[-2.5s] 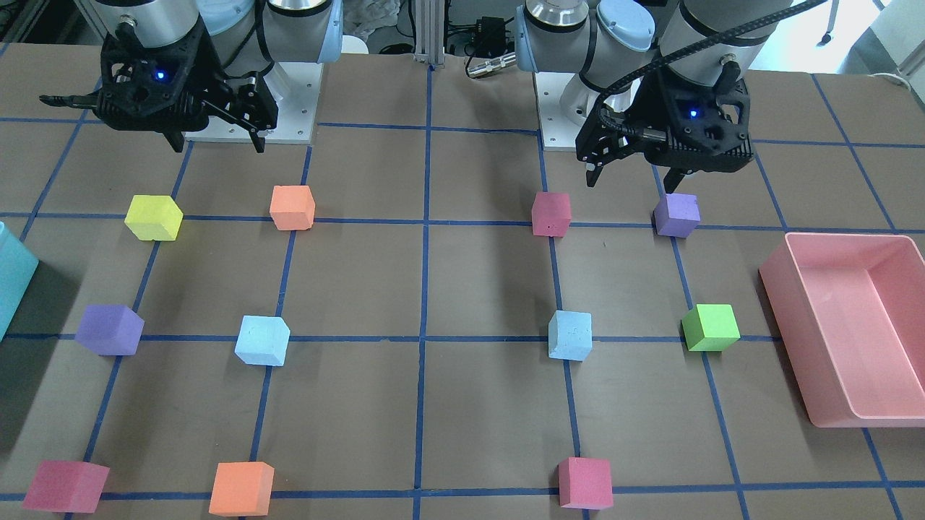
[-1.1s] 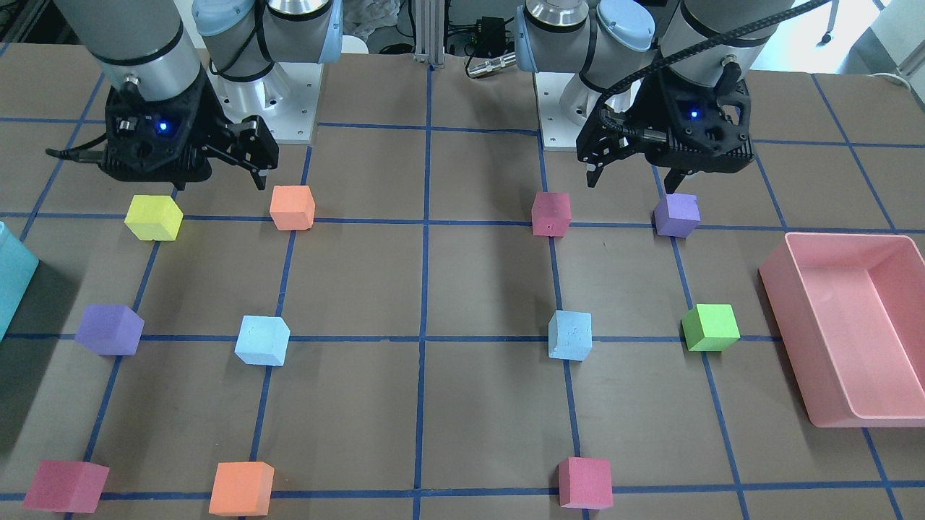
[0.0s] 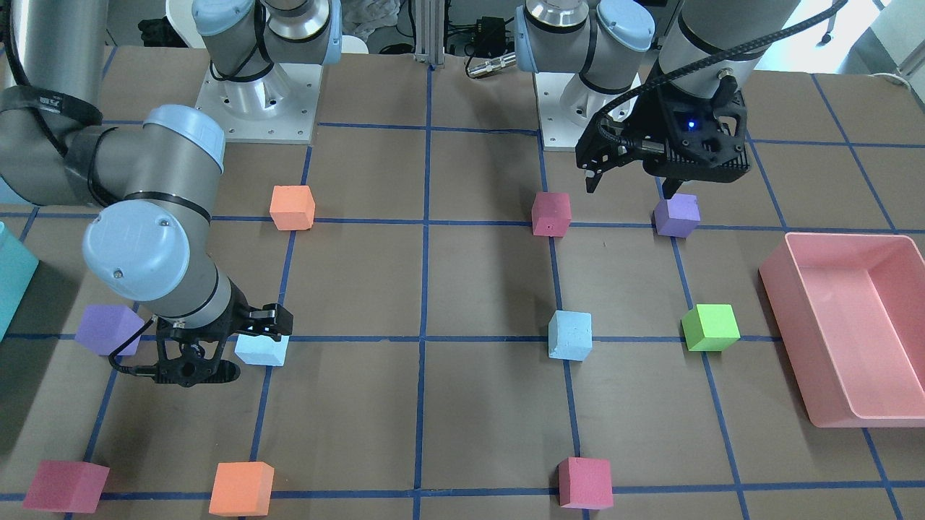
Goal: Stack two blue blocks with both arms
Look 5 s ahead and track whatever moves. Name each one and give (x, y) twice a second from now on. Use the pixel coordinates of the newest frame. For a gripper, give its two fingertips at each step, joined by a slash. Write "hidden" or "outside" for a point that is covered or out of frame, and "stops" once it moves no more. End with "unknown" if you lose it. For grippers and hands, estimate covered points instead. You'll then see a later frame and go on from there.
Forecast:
light blue block: (262, 341) (262, 341) (279, 333) (308, 319) (337, 305) (383, 280) (419, 265) (425, 269) stops
light blue block: (569, 335) (569, 335) (569, 335) (569, 335) (569, 335) (570, 336) (572, 336) (569, 310) (560, 295) (547, 286) (477, 260)
robot's left gripper: (661, 195)/(592, 189) (661, 203)/(592, 197) (642, 303)/(579, 299) (606, 324)/(553, 320) (594, 329)/(545, 323) (583, 334)/(554, 330) (587, 332)/(557, 328) (586, 305)/(554, 302) (582, 296)/(549, 293) (562, 286)/(532, 284) (485, 250)/(455, 248)
robot's right gripper: (278, 335)/(216, 336) (288, 343)/(230, 344) (294, 337)/(240, 338) (282, 342)/(248, 342) (324, 317)/(290, 316) (405, 265)/(374, 262) (436, 255)/(407, 252) (442, 262)/(413, 260) (447, 265)/(409, 262) (445, 269)/(395, 265) (362, 261)/(304, 258)

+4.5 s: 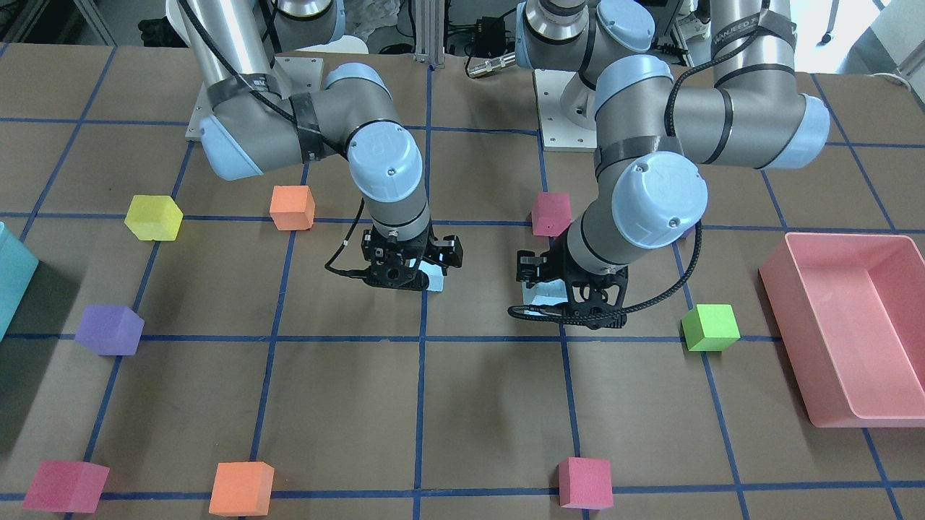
light blue block: (546, 286) (475, 259) (427, 242) (432, 250) stops
robot's left gripper: (561, 285)/(530, 283) (482, 249)/(451, 247) (438, 233)/(408, 229) (451, 243)/(422, 240) (451, 250)/(422, 246) (448, 250)/(420, 247) (447, 250)/(419, 248) (458, 251)/(407, 246) (458, 248)/(402, 241) (550, 228)/(481, 225) (644, 223)/(569, 224)
robot's right gripper: (444, 269)/(393, 265) (359, 261)/(300, 258) (284, 222)/(219, 220) (262, 166)/(193, 161) (261, 166)/(192, 162) (260, 167)/(190, 163) stops

